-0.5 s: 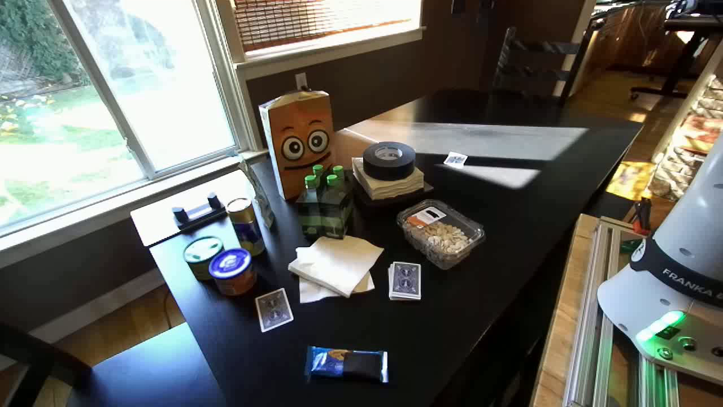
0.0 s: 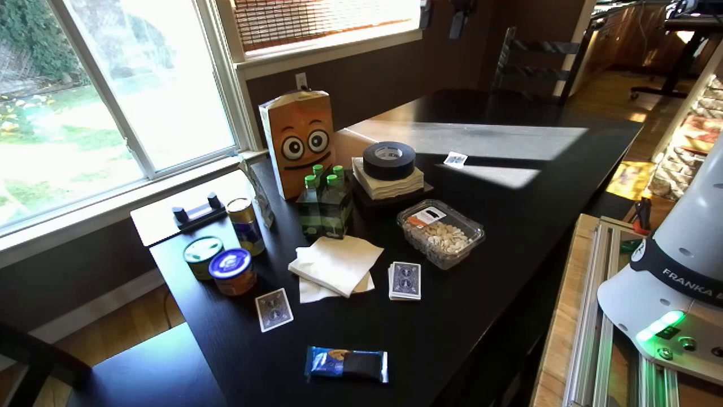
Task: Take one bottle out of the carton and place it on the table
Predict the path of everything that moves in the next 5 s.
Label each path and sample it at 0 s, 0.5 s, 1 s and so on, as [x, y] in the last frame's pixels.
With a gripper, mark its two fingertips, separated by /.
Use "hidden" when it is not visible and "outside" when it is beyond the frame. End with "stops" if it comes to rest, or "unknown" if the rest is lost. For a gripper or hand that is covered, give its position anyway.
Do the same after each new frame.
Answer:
gripper: [456, 38]/[427, 30] [397, 106]/[364, 107] [388, 132]/[357, 138] [377, 157]/[347, 168] [355, 180]/[329, 194] [338, 180]/[316, 192] [334, 181]/[318, 189] [338, 183]/[323, 192] [346, 181]/[327, 194] [340, 185]/[330, 192] [336, 185]/[329, 190]

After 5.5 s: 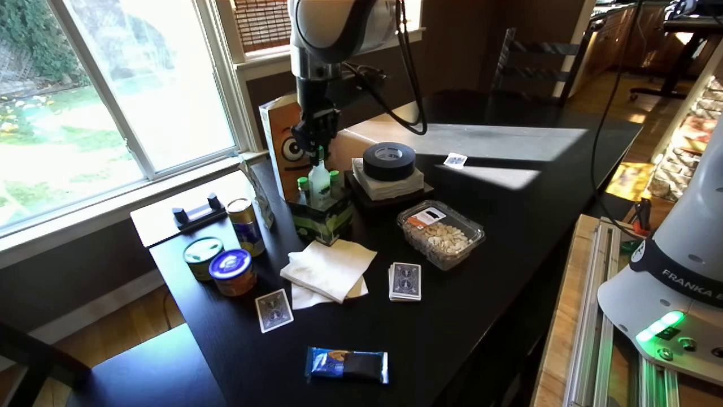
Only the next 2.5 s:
pale bottle with green cap: [321, 184] [300, 176] [324, 192] [358, 187] [377, 195] [380, 208]
gripper: [323, 157]/[315, 162] [299, 139]/[291, 145] [330, 162]/[322, 169] [364, 156]/[355, 159] [386, 172]/[377, 175] [385, 187]/[377, 190]

